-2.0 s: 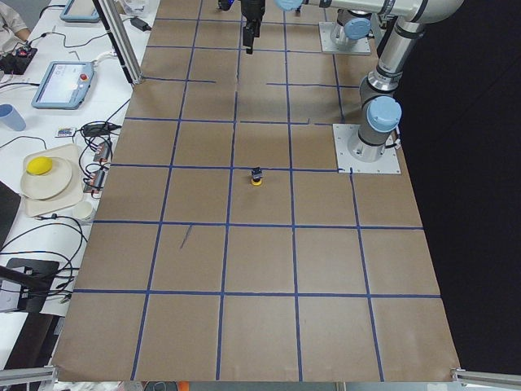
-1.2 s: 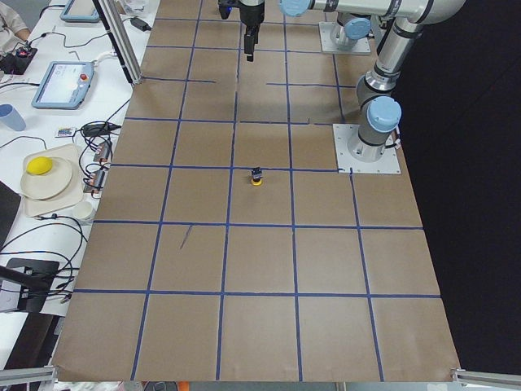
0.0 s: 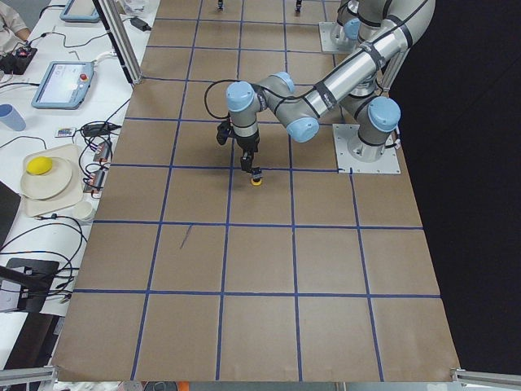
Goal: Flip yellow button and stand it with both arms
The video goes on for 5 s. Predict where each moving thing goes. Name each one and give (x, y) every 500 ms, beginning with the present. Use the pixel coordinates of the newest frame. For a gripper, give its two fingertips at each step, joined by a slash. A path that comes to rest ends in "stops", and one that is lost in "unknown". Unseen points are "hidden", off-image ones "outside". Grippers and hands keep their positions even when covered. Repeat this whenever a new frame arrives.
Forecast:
yellow push button with black body: (256, 176) (256, 176) (255, 177) (252, 156) (249, 126) (246, 96) (246, 72) (245, 41) (246, 14) (250, 5) (252, 1)
robot's left gripper: (252, 170)/(256, 151) (253, 182)/(257, 163) (257, 183)/(260, 167) (257, 174)/(259, 167) (249, 135)/(252, 129) (247, 99)/(252, 94) (251, 58)/(253, 50) (249, 38)/(249, 30) (249, 20)/(249, 14) (253, 3)/outside outside

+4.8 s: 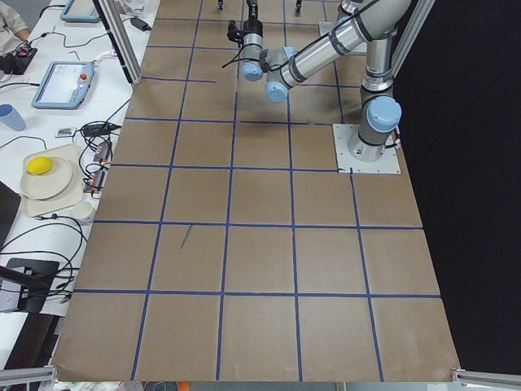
robot's left gripper: outside outside outside outside outside (254, 2)/outside (246, 9)/outside (243, 42)/(239, 20) (248, 55)/(243, 36) (251, 55)/(246, 36) (253, 55)/(248, 36)

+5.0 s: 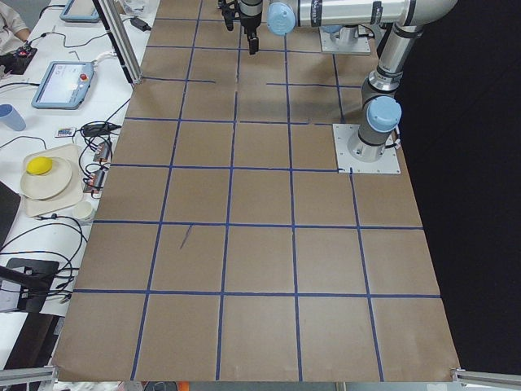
robot's left gripper: (253, 55)/(248, 36) (255, 61)/(252, 44) (256, 64)/(253, 47) stops
robot's right gripper: outside (257, 1)/outside (259, 3)/outside (260, 3)/outside outside outside outside outside stops

